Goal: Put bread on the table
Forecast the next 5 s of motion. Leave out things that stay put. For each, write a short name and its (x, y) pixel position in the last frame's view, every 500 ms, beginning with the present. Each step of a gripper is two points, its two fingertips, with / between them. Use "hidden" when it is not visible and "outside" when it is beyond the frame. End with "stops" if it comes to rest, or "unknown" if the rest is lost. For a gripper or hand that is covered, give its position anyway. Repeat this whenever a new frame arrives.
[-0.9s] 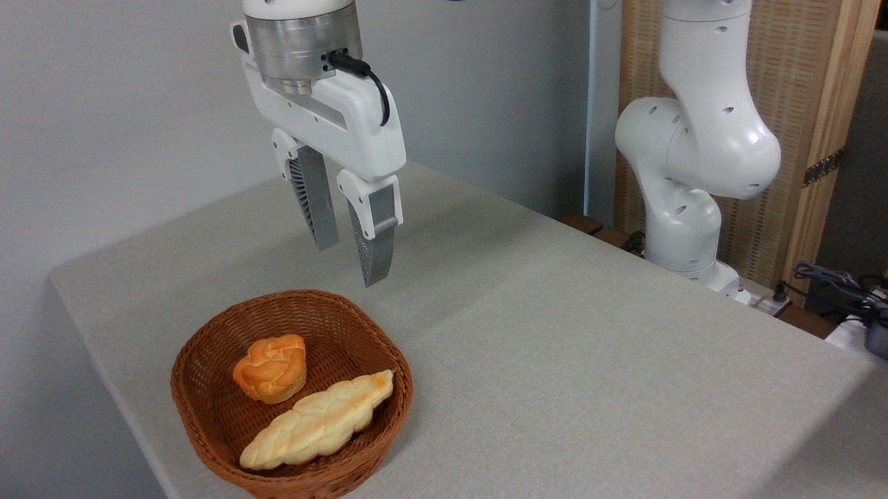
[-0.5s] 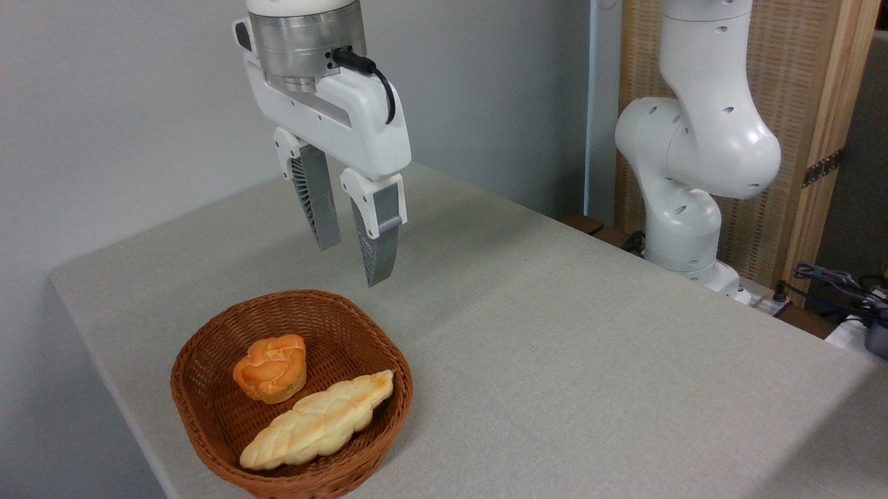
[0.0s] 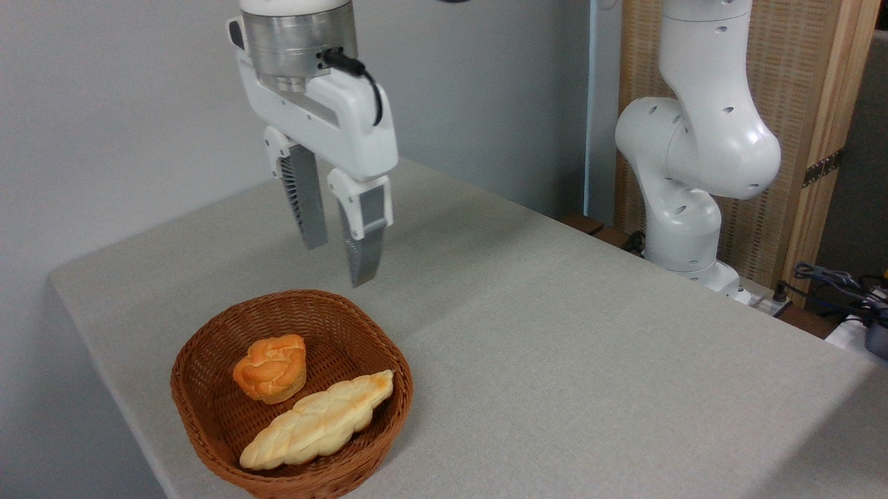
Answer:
round orange bread roll: (271, 369) (271, 369) (271, 369) (270, 368) (268, 367) (316, 329) (365, 292) (401, 272) (411, 276) (425, 290) (436, 301)
robot gripper: (316, 247)/(362, 283) (263, 288)/(296, 329) (257, 324)/(277, 365) (273, 347)/(283, 382) (272, 358)/(276, 383) (316, 320)/(325, 343) (359, 282)/(374, 303) (392, 262)/(410, 282) (402, 266)/(421, 289) (398, 259)/(420, 289) (381, 252)/(407, 286)

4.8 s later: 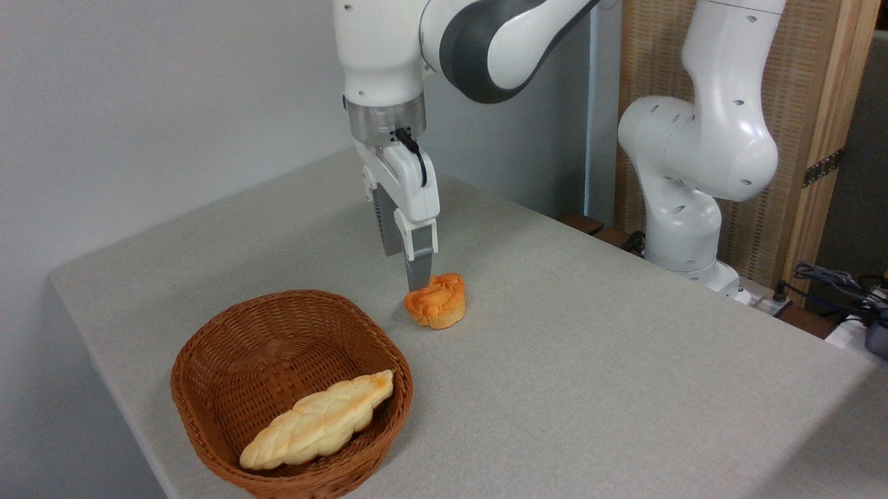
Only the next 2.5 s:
robot gripper: (395, 254)/(419, 288) (359, 249)/(389, 282) (323, 245)/(359, 276) (296, 244)/(337, 275) (299, 249)/(341, 280) (298, 248)/(342, 280)

